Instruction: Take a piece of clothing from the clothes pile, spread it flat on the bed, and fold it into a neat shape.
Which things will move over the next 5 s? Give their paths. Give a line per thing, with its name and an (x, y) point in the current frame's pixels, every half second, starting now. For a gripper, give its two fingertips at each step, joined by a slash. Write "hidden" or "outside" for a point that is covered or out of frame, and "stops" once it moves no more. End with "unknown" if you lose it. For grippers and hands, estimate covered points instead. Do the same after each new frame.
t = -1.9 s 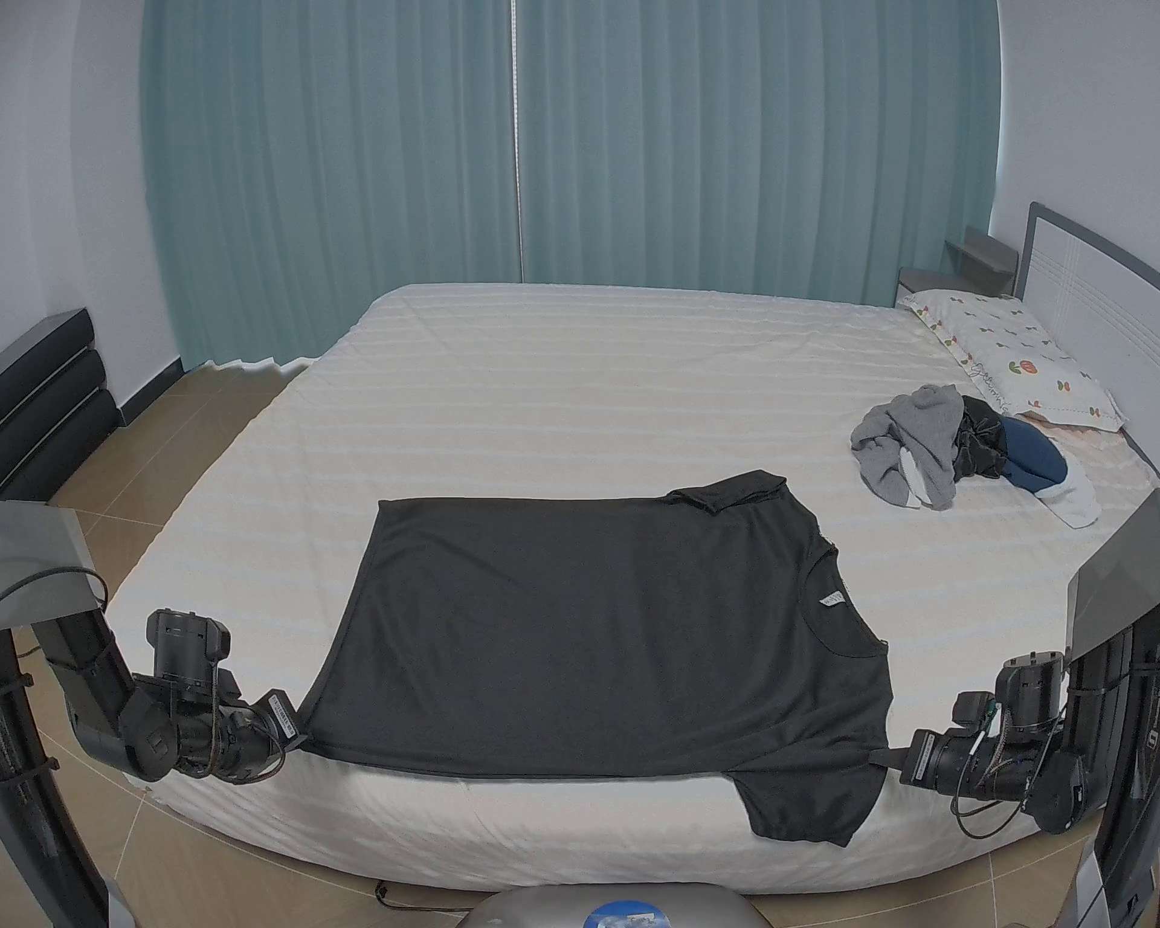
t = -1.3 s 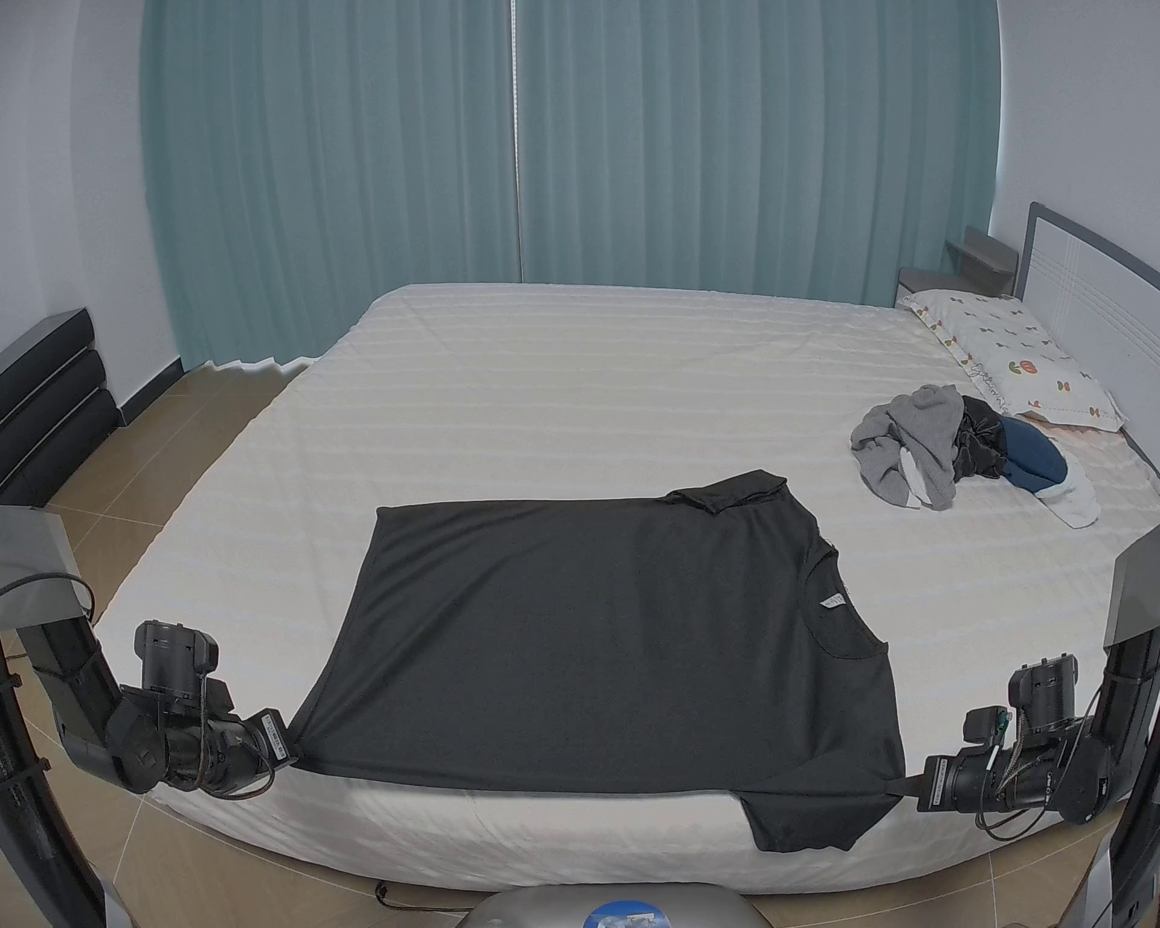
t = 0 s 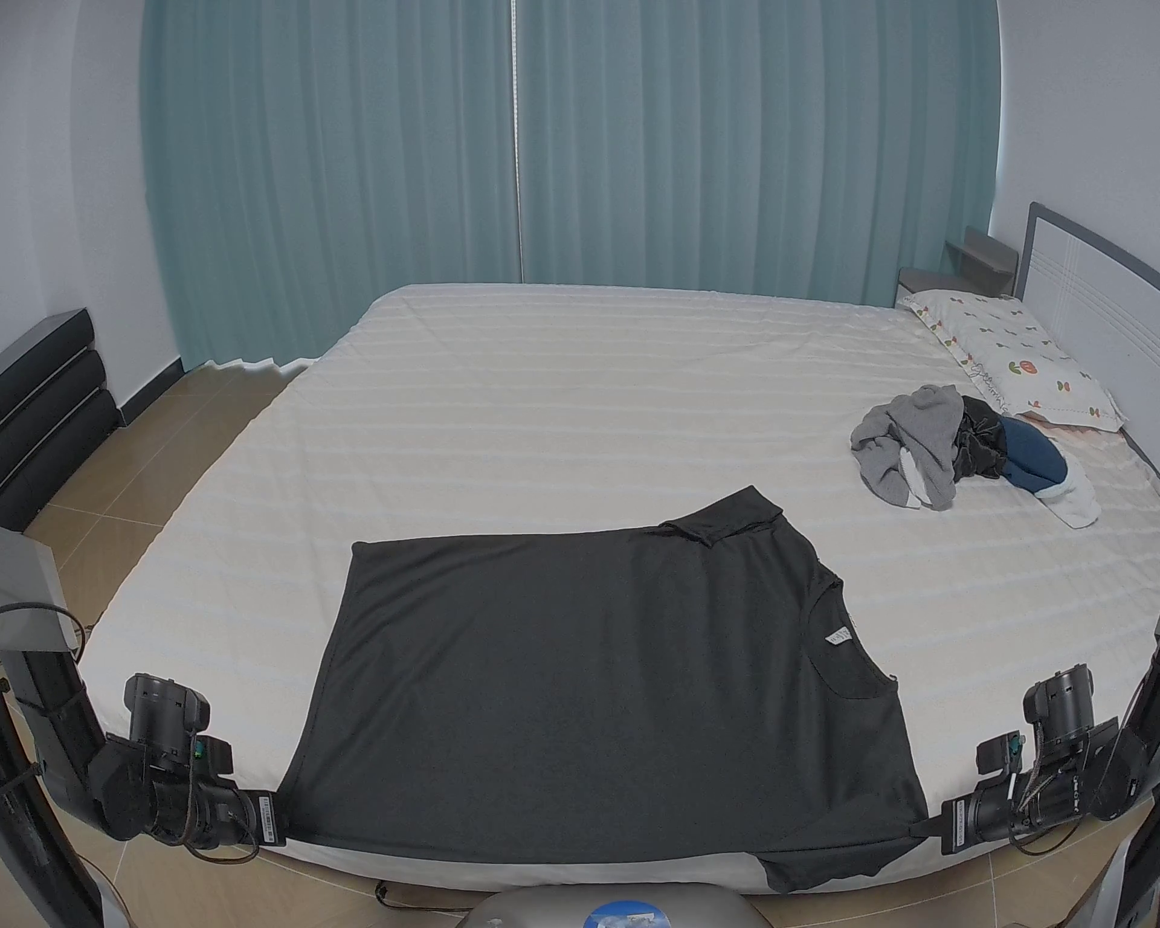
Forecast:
black T-shirt: (618, 692) (618, 699) (618, 683) (615, 657) (613, 651) (613, 652) (611, 655) (608, 652) stops
robot's left gripper: (276, 823)/(281, 823) (269, 826)/(274, 827) (267, 755)/(271, 754) (271, 704)/(275, 702) (270, 687)/(274, 684) (269, 706)/(273, 703) (275, 693)/(279, 690) (297, 677)/(301, 674) (296, 671)/(300, 668) (293, 661)/(297, 657) (311, 660)/(314, 656)
robot's right gripper: (918, 822)/(921, 821) (926, 820)/(929, 818) (922, 764)/(926, 764) (911, 692)/(914, 692) (904, 669)/(907, 670) (912, 683)/(915, 684) (903, 666)/(906, 667) (868, 643)/(871, 644) (870, 622)/(872, 624) (876, 616)/(879, 617) (854, 616)/(857, 618)

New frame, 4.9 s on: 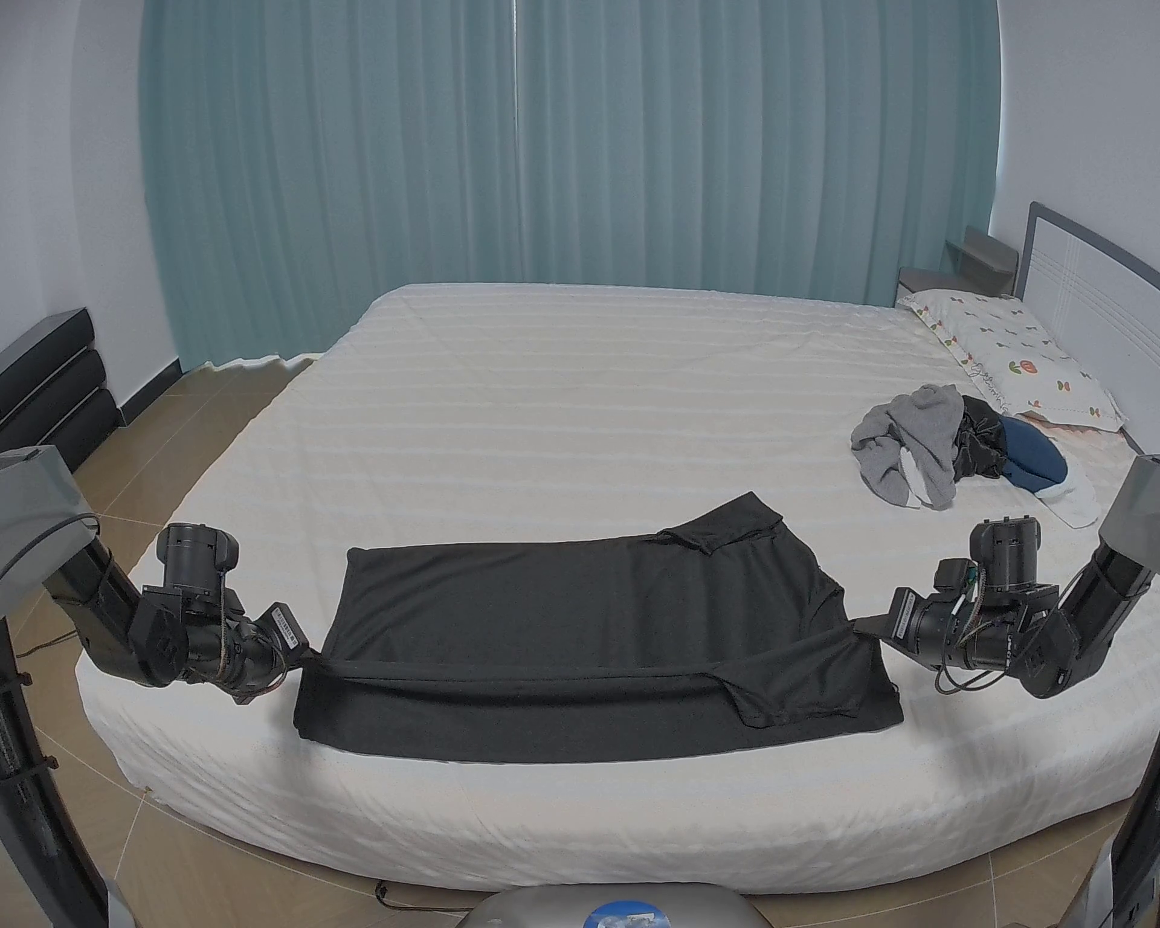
robot's left gripper: (308, 660)/(311, 657) (312, 669)/(331, 652) (292, 681)/(340, 627) (281, 684)/(324, 623) (291, 684)/(335, 623) (310, 681)/(358, 623) (302, 632)/(334, 564) (292, 638)/(330, 578) (305, 649)/(340, 614) (309, 639)/(312, 636) (311, 641)/(314, 638)
robot's right gripper: (859, 617)/(861, 618) (836, 620)/(845, 626) (820, 583)/(858, 633) (823, 599)/(859, 654) (822, 599)/(858, 654) (818, 600)/(854, 655) (817, 597)/(853, 652) (818, 598)/(854, 653) (816, 598)/(853, 653) (814, 602)/(854, 651) (805, 609)/(849, 645)

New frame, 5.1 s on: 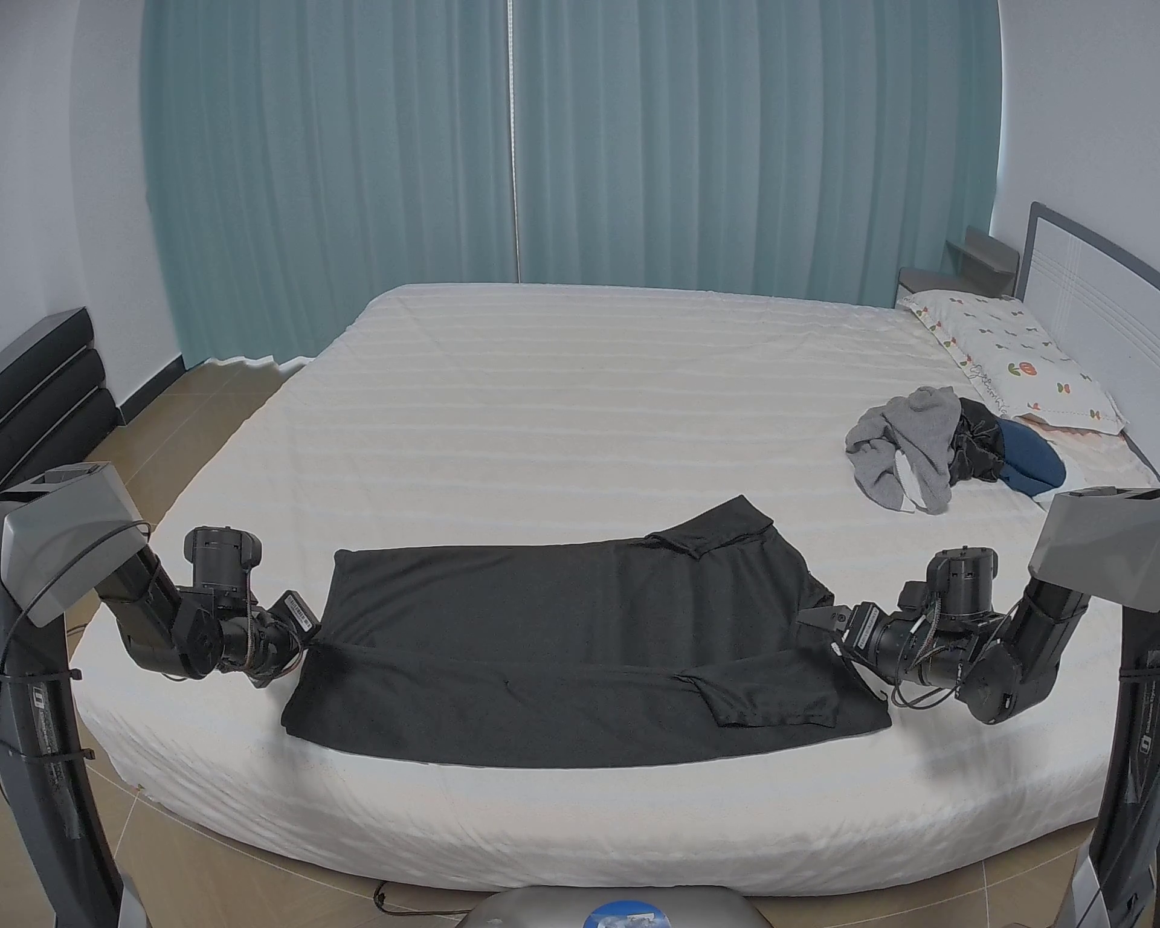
black T-shirt: (593, 649) (593, 649) (593, 649) (593, 649) (593, 649) (600, 649) (612, 653) (614, 665) (594, 671) stops
robot's left gripper: (312, 642)/(315, 639) (313, 644)/(316, 641) (313, 646)/(316, 643) (306, 655)/(322, 638) (272, 671)/(313, 614) (266, 667)/(301, 603) (272, 665)/(308, 602) (279, 667)/(316, 604) (283, 643)/(322, 580) (294, 581)/(338, 530) (316, 589)/(360, 545)
robot's right gripper: (801, 610)/(845, 645) (813, 633)/(820, 638) (829, 630)/(831, 632) (822, 619)/(845, 636) (825, 585)/(856, 636) (828, 586)/(859, 638) (824, 585)/(856, 637) (823, 585)/(855, 637) (824, 586)/(855, 637) (818, 595)/(851, 646) (808, 600)/(842, 650)

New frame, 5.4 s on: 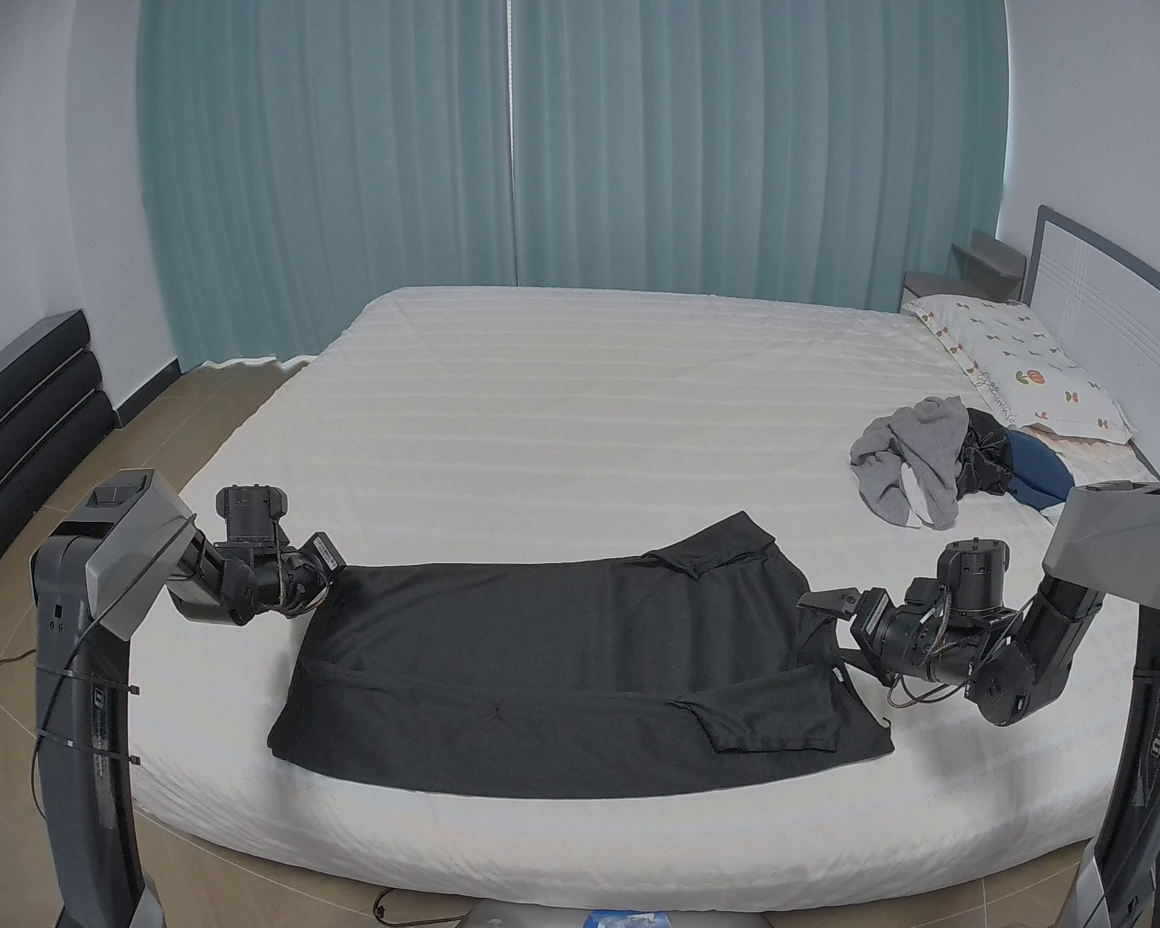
robot's right gripper: (802, 591)/(837, 641) (756, 532)/(799, 584) (686, 504)/(739, 553) (686, 526)/(733, 575) (687, 479)/(727, 528) (699, 447)/(735, 491) (697, 464)/(738, 504) (747, 482)/(792, 520) (746, 505)/(791, 540) (743, 514)/(783, 545) (773, 520)/(775, 522)

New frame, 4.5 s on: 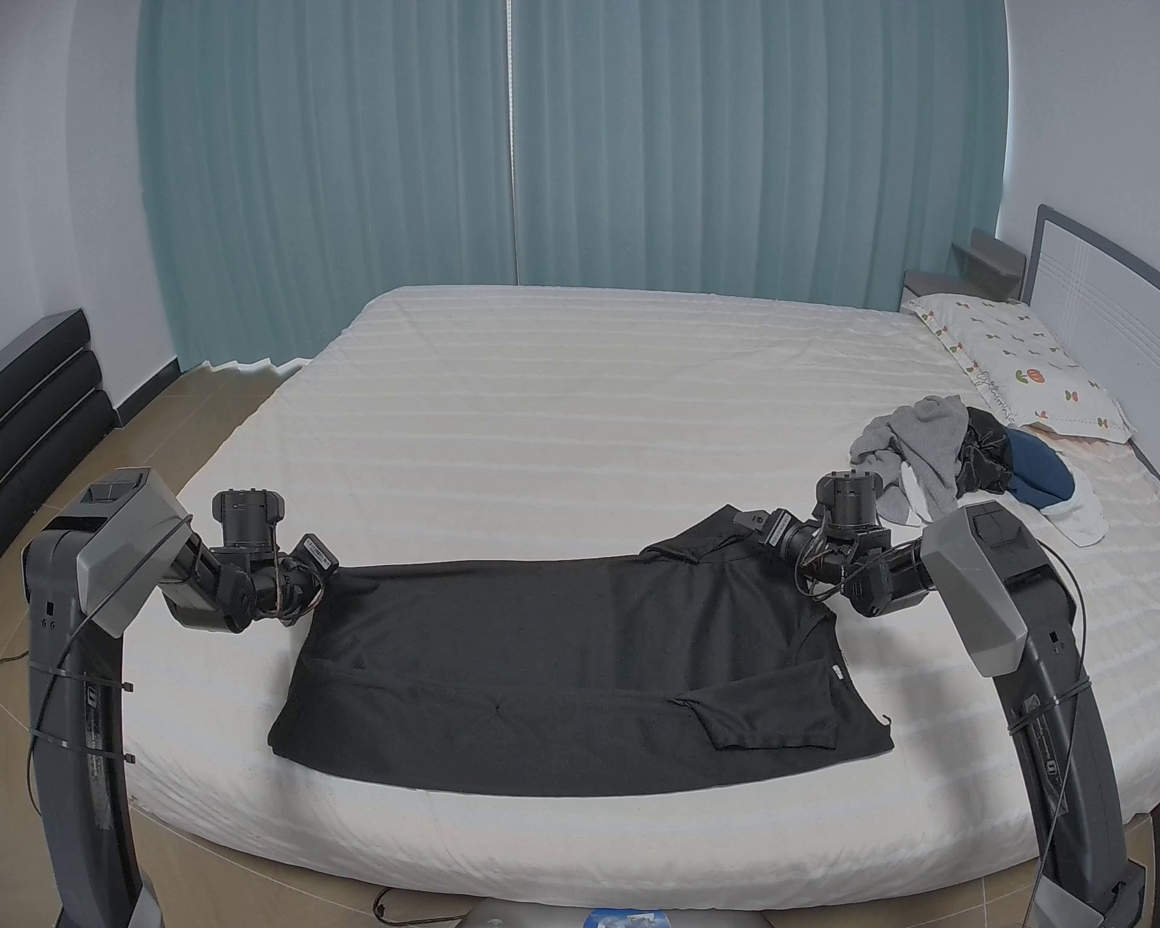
black T-shirt: (587, 669) (585, 667) (581, 660) (578, 655) (580, 658) (580, 661) (583, 670) (585, 683) (591, 696) stops
robot's left gripper: (331, 576)/(333, 574) (326, 567)/(329, 564) (307, 550)/(309, 547) (303, 546)/(305, 543) (304, 551)/(307, 548) (301, 550)/(303, 548) (303, 575)/(306, 573) (293, 603)/(296, 601) (292, 654)/(296, 653) (284, 641)/(287, 640) (282, 660)/(290, 656)
robot's right gripper: (743, 514)/(783, 545) (773, 520)/(775, 522) (793, 495)/(795, 497) (799, 494)/(801, 496) (807, 504)/(809, 507) (808, 502)/(811, 505) (813, 537)/(815, 539) (820, 571)/(822, 573) (823, 624)/(826, 625) (835, 601)/(837, 602) (831, 629)/(834, 630)

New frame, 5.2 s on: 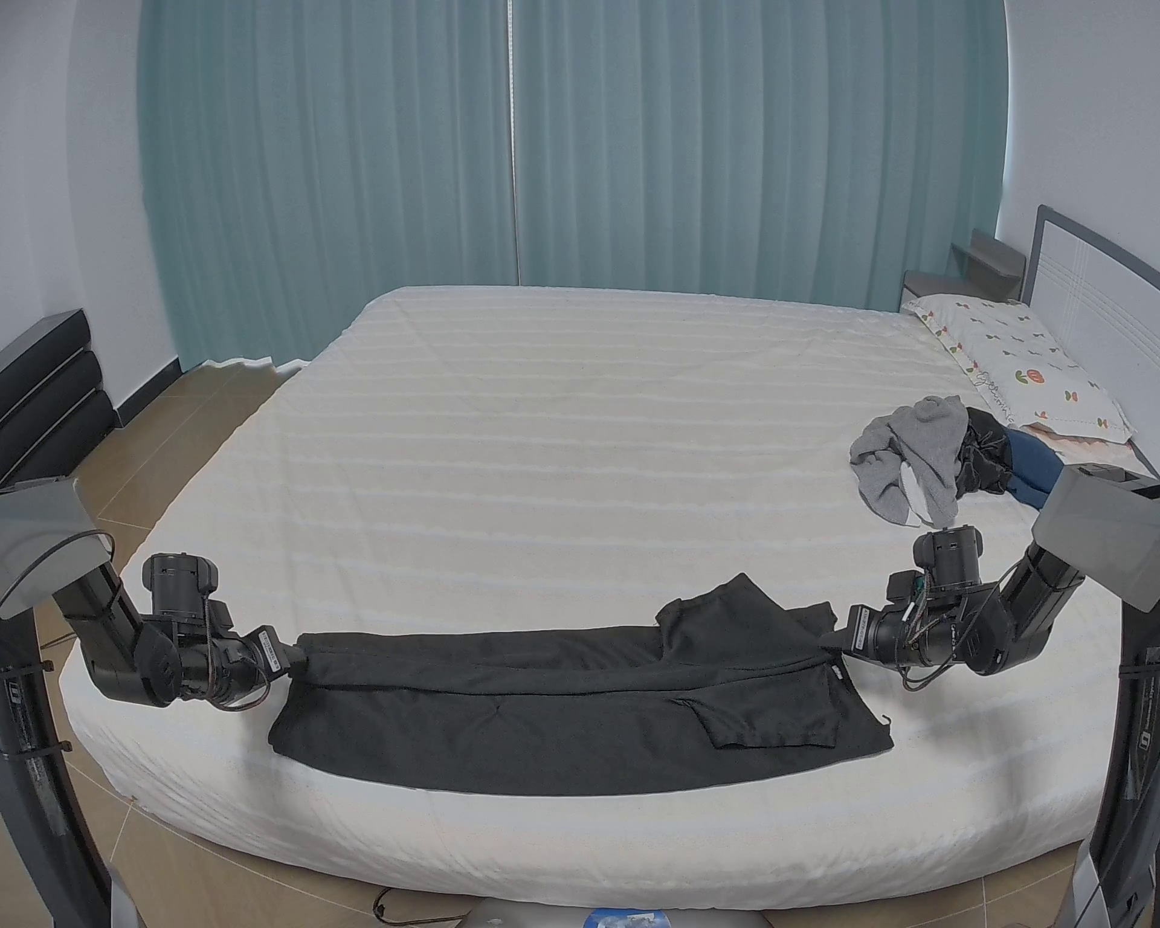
black T-shirt: (591, 701) (591, 701) (591, 701) (591, 689) (591, 665) (591, 660) (591, 660) (590, 660) (587, 659) (582, 656) (578, 649)
robot's left gripper: (268, 679)/(307, 658) (253, 667)/(305, 628) (275, 658)/(321, 612) (267, 697)/(310, 643) (275, 719)/(322, 667) (298, 701)/(336, 665) (314, 684)/(318, 680) (314, 685)/(317, 682) (314, 685)/(318, 682) (305, 678)/(308, 675) (283, 667)/(286, 664)
robot's right gripper: (822, 633)/(838, 638) (807, 590)/(856, 622) (806, 574)/(845, 625) (811, 595)/(851, 653) (812, 618)/(850, 680) (806, 644)/(846, 703) (804, 661)/(850, 716) (793, 671)/(842, 724) (796, 666)/(822, 699) (816, 677)/(819, 680) (826, 674)/(830, 678)

